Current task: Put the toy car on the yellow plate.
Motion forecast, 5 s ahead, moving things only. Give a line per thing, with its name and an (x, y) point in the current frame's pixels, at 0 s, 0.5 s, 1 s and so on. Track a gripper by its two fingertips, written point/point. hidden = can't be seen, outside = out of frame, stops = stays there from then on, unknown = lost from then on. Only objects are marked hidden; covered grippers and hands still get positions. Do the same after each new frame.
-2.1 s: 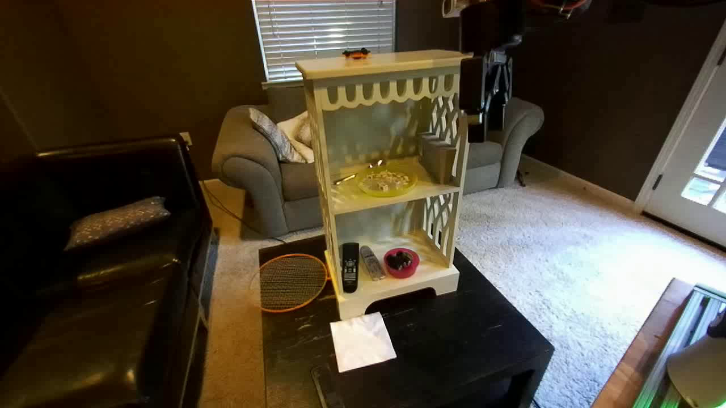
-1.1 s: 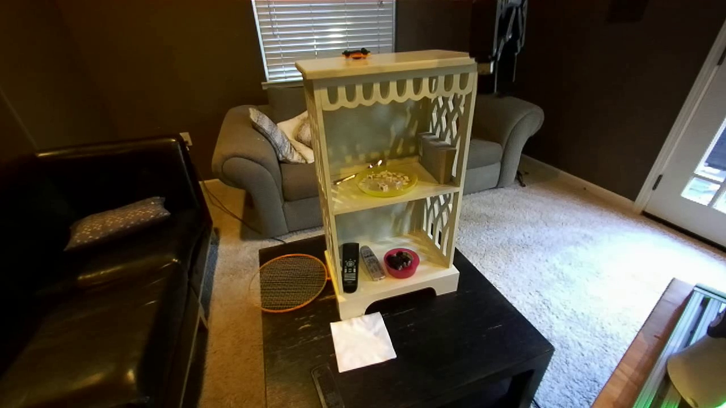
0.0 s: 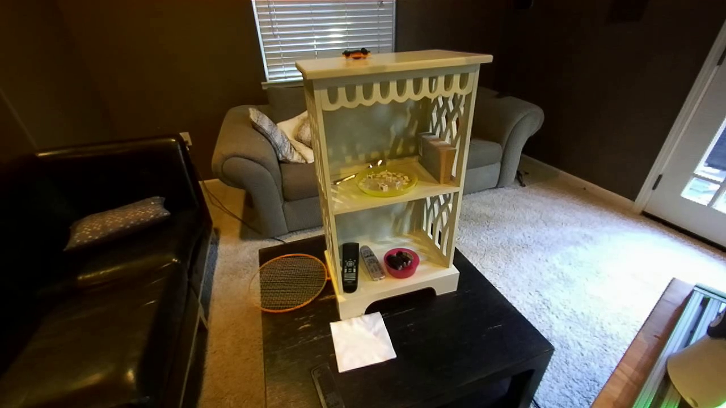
gripper: outside/(523, 6) outside outside outside outside outside outside (377, 17)/(384, 20) (365, 36)/(370, 38) (362, 40)/(368, 42) (355, 53)/(363, 56)

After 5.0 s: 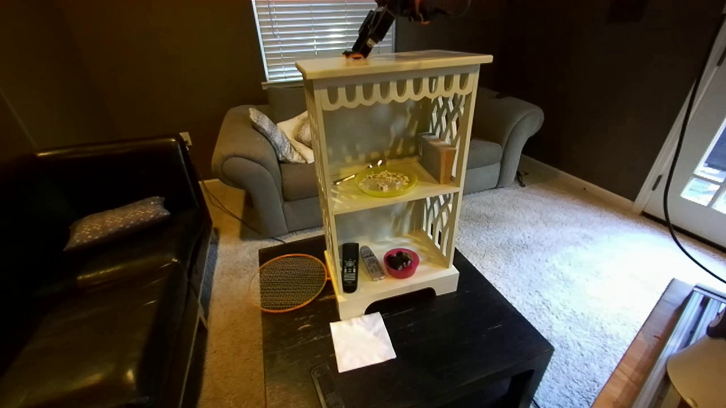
orange and black toy car: (356, 54) (355, 54) (353, 56) (362, 62) (359, 78) (347, 94) (351, 134) (355, 137) (377, 158) (401, 166) (406, 156)
gripper: (355, 53)/(363, 56) (351, 58)/(354, 60) (348, 60)/(352, 60) (356, 67)/(363, 65) (355, 85)/(358, 85) (344, 93)/(342, 96) (348, 133)/(341, 138) (352, 135)/(345, 139) (377, 160)/(370, 162) (402, 169)/(394, 171) (405, 154)/(397, 156)

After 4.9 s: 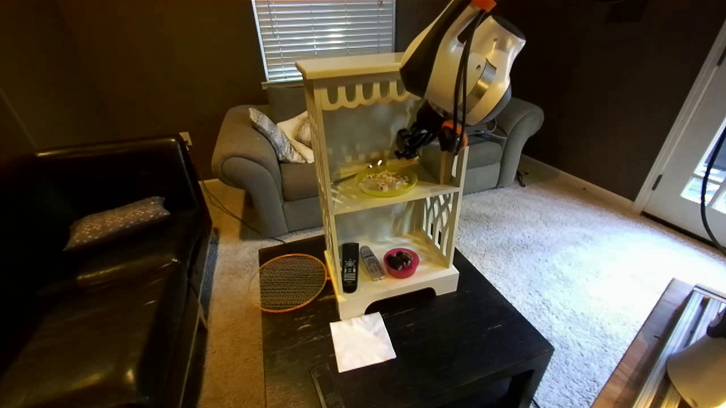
orange and black toy car: (406, 155) (402, 161) (398, 166) (394, 171) (383, 172) (378, 174) (375, 177) (375, 178) hidden hidden hidden
gripper: (406, 154)/(397, 156) (406, 150)/(397, 151) (400, 158)/(392, 160) (395, 170)/(387, 173) (387, 169)/(374, 173) (390, 167)/(367, 176) (386, 167)/(364, 177) (386, 167)/(363, 177) (382, 171)/(359, 185) (397, 174)/(369, 189) (421, 164)/(387, 177)

